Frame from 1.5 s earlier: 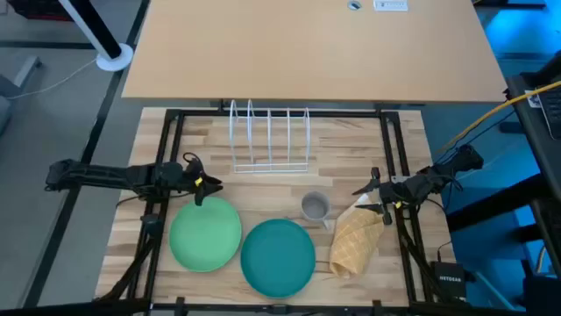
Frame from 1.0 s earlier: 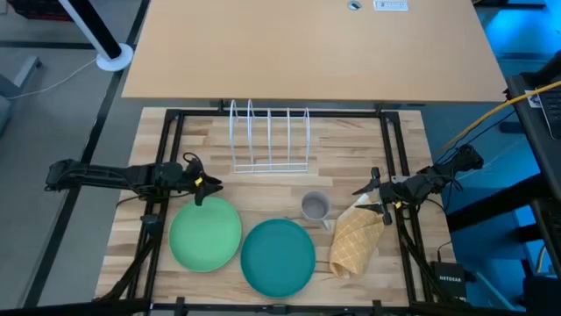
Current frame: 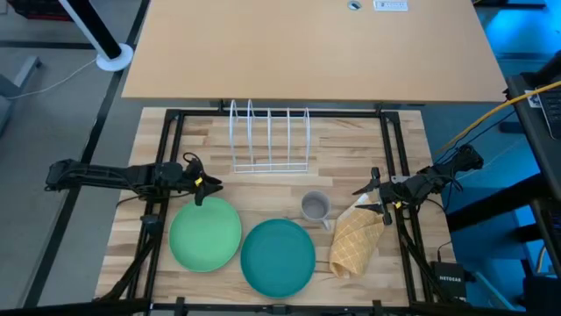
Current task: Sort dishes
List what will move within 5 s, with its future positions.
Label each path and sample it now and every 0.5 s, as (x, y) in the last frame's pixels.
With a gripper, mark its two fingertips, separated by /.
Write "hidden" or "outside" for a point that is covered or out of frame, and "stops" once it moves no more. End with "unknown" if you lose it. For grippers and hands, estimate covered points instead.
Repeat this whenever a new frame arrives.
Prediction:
light green plate: (205, 233) (205, 233) (205, 233) (205, 233) (205, 233) (205, 233) (209, 233) (215, 233) stops
robot's left gripper: (222, 184)/(223, 189) (222, 184)/(223, 189) (223, 182)/(224, 186) (222, 185)/(223, 190) (215, 194)/(215, 201) (210, 198)/(210, 205) stops

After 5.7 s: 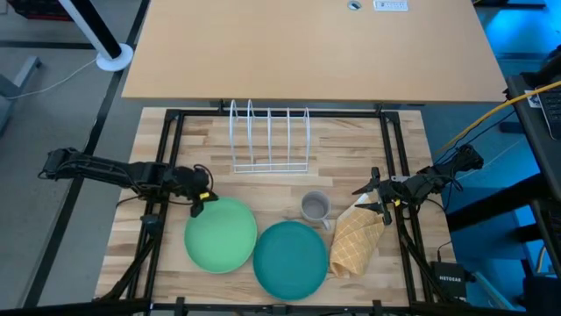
light green plate: (221, 234) (235, 215) (249, 195) (247, 168) (256, 156) (285, 147) (290, 138) (290, 129) (290, 125) (296, 139) (290, 146)
robot's left gripper: (219, 199)/(219, 199) (222, 193)/(222, 193) (230, 168)/(230, 168) (216, 139)/(216, 139) (219, 132)/(219, 132) (254, 124)/(254, 124) (256, 115)/(256, 116) (253, 108)/(253, 108) (256, 113)/(256, 113) (264, 134)/(264, 134) (264, 142)/(269, 149)
robot's right gripper: (355, 206)/(353, 195) (355, 206)/(353, 195) (355, 206)/(353, 195) (355, 196)/(353, 186) (366, 177)/(364, 167) (358, 181)/(358, 170) (352, 161)/(354, 152) (324, 153)/(328, 143) (321, 137)/(329, 130) (320, 135)/(322, 132) (315, 142)/(316, 141)

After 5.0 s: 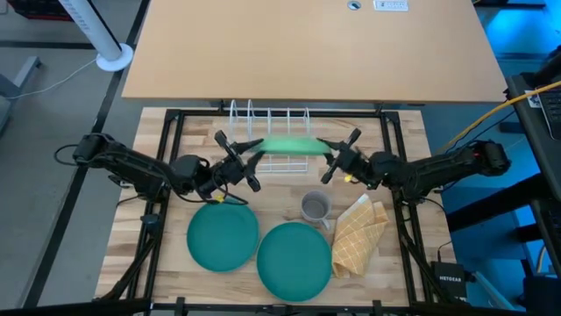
light green plate: (290, 146) (288, 158) (286, 163) (284, 160) (276, 149) (264, 133) (253, 108) (248, 96) (241, 85) (240, 90) (245, 105)
robot's left gripper: (264, 142)/(269, 149) (268, 159)/(273, 170) (264, 155)/(268, 161) (263, 154)/(264, 156) (252, 145)/(253, 146) (239, 132)/(240, 133) (230, 107)/(232, 108) (225, 96)/(227, 97) (218, 85)/(220, 86) (219, 93)/(221, 94) (230, 109)/(232, 110)
robot's right gripper: (315, 142)/(316, 141) (312, 148)/(312, 147) (309, 153)/(310, 151) (309, 155)/(311, 149) (309, 151)/(315, 139) (312, 139)/(320, 128) (310, 153)/(316, 141) (308, 158)/(312, 146) stops

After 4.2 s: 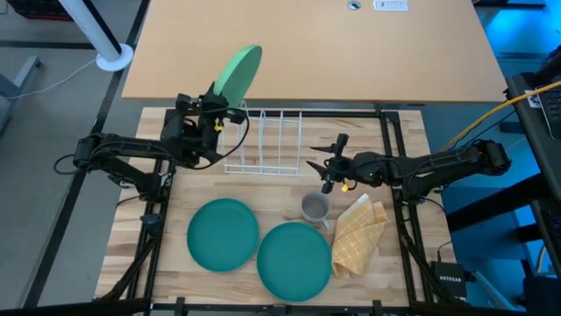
light green plate: (237, 81) (242, 96) (247, 111) (252, 126) (248, 137) stops
white wire dish rack: (261, 141) (264, 147) (266, 152) (268, 157) stops
robot's left gripper: (216, 83)/(218, 84) (223, 99)/(225, 100) (234, 115)/(237, 116) (243, 124)/(246, 126) (251, 133)/(258, 138) (253, 152)/(262, 159) (255, 189)/(263, 198) (261, 228)/(264, 237) (244, 258)/(247, 266) (241, 254)/(244, 262) (273, 228)/(277, 237)
robot's right gripper: (307, 161)/(311, 148) (308, 161)/(311, 149) (310, 164)/(313, 152) (312, 172)/(313, 160) (313, 173)/(314, 160) (314, 173)/(315, 161) (318, 185)/(317, 173) (326, 190)/(324, 179) (324, 193)/(325, 181) (325, 201)/(325, 190) (324, 200)/(325, 190)

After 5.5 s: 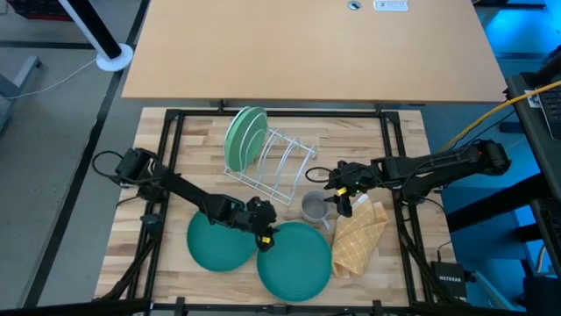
teal plate: (294, 262) (294, 262) (294, 262) (294, 262) (292, 263) (288, 263) (287, 258) (280, 256) (270, 257) stops
teal plate: (223, 234) (223, 234) (223, 234) (223, 234) (222, 234) (219, 233) (218, 232) (213, 230) (205, 228) stops
robot's left gripper: (276, 222)/(279, 231) (273, 225)/(276, 234) (273, 227)/(275, 236) (272, 229)/(274, 237) (271, 231)/(272, 234) (273, 228)/(273, 229) (276, 219)/(276, 220) (270, 217)/(270, 217) (262, 218)/(262, 218) stops

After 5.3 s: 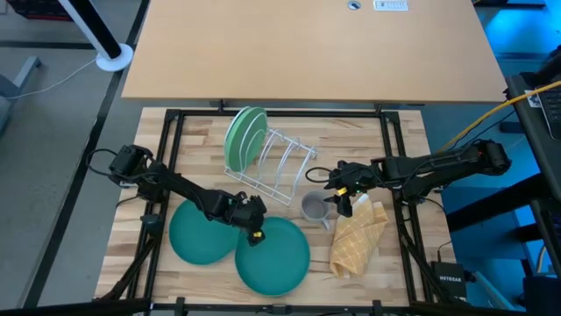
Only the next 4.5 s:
teal plate: (273, 255) (272, 255) (272, 255) (272, 255) (272, 255) (272, 256) (272, 257) (272, 252) (274, 239) (275, 228)
robot's left gripper: (260, 218)/(262, 223) (260, 219)/(261, 221) (260, 219)/(261, 221) (258, 217)/(260, 222) (259, 216)/(260, 221) (259, 217)/(260, 220) (259, 221)/(259, 222) (263, 220)/(263, 220) (264, 205)/(264, 205) (262, 197)/(262, 197)

